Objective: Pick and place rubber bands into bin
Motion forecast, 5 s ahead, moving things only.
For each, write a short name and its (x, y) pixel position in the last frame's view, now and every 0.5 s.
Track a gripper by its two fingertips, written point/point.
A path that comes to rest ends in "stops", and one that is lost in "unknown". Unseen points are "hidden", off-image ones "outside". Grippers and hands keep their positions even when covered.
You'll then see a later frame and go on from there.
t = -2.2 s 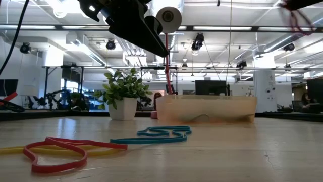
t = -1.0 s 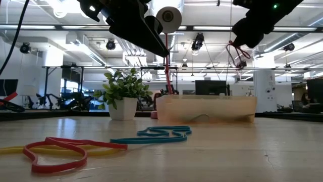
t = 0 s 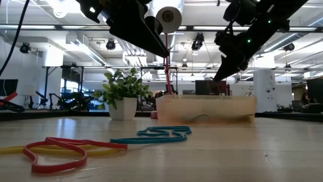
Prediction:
robot's left gripper: (167, 56)/(162, 53) (164, 63)/(158, 61) (147, 77)/(141, 73) (103, 66)/(82, 52) (108, 86)/(84, 77) (90, 129)/(56, 126) (79, 144)/(43, 143) (76, 149)/(40, 149) (73, 152)/(38, 153) (61, 154)/(59, 154) (66, 141)/(65, 141)
robot's right gripper: (215, 81)/(215, 81) (208, 90)/(208, 91) (211, 82)/(210, 85) (232, 66)/(223, 70) (261, 31)/(246, 38) (269, 21)/(253, 28) (268, 21)/(252, 28) stops

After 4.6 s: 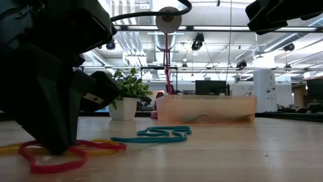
robot's left gripper: (60, 154)/(60, 154) (66, 138)/(66, 138) (60, 142)/(60, 142) (59, 143)/(59, 143) (112, 125)/(100, 125) (151, 115)/(147, 118) (152, 123)/(148, 127) (159, 150)/(156, 156) (164, 144)/(162, 149) (165, 137)/(164, 143) (162, 144)/(163, 147)

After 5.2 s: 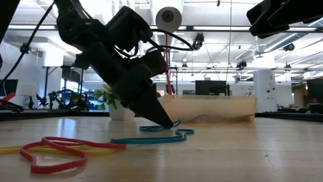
blue rubber band: (159, 127) (159, 125) (158, 99) (166, 72) (175, 73) (181, 86) (185, 97) hidden hidden hidden hidden
robot's left gripper: (160, 148)/(161, 149) (155, 153)/(155, 153) (168, 104)/(168, 104) (174, 54)/(174, 54) (175, 69)/(175, 69) (192, 87)/(192, 87) (190, 90)/(193, 90) (167, 88)/(167, 86) (144, 65)/(140, 61) (135, 75)/(131, 70) (146, 69)/(143, 63)
robot's right gripper: (267, 27)/(252, 34) (267, 27)/(252, 34) (267, 28)/(253, 35) (267, 28)/(253, 35) (267, 28)/(252, 34) (266, 29)/(251, 34) (267, 34)/(252, 38) (304, 64)/(285, 72) outside outside outside

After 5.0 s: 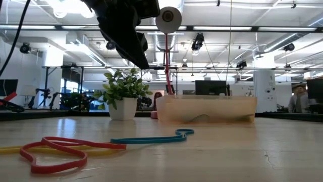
robot's left gripper: (146, 69)/(143, 63) (142, 76)/(138, 71) (137, 74)/(131, 68) (138, 73)/(132, 67) (140, 71)/(135, 65) (140, 71)/(134, 65) (140, 71)/(134, 65) (140, 72)/(134, 65) (142, 70)/(137, 64) stops

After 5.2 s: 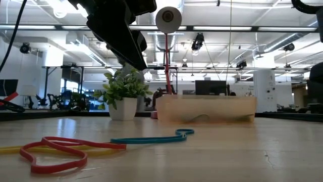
red rubber band: hidden hidden (320, 130) (310, 113) (281, 94) (249, 77) (216, 59) (210, 68) (212, 85) (212, 95) hidden
robot's left gripper: (143, 69)/(138, 63) (143, 70)/(138, 63) (140, 77)/(135, 71) (141, 79)/(135, 74) (142, 78)/(135, 73) (142, 77)/(136, 73) (121, 91)/(113, 88) (89, 103)/(78, 101) (88, 102)/(77, 101) (89, 102)/(78, 100) (72, 103)/(60, 99)
robot's right gripper: outside outside outside (316, 96)/(316, 96) (272, 48)/(272, 48) (228, 26)/(228, 26) (209, 31)/(209, 31) (206, 41)/(206, 41) (203, 73)/(203, 73) (203, 85)/(203, 85) (201, 75)/(200, 76)

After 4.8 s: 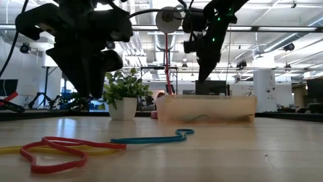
yellow rubber band: hidden hidden hidden hidden hidden hidden (5, 137) (13, 137) (21, 136) (40, 124) (87, 105)
robot's left gripper: (97, 99)/(87, 97) (24, 112)/(5, 109) outside outside outside outside (13, 167)/outside (27, 170)/(16, 181) (23, 172)/(23, 172) (68, 113)/(68, 113) (102, 71)/(102, 71)
robot's right gripper: (201, 84)/(201, 84) (208, 60)/(204, 61) (235, 38)/(226, 42) (251, 24)/(239, 29) (255, 20)/(243, 25) (255, 21)/(243, 26) (250, 24)/(240, 27) stops

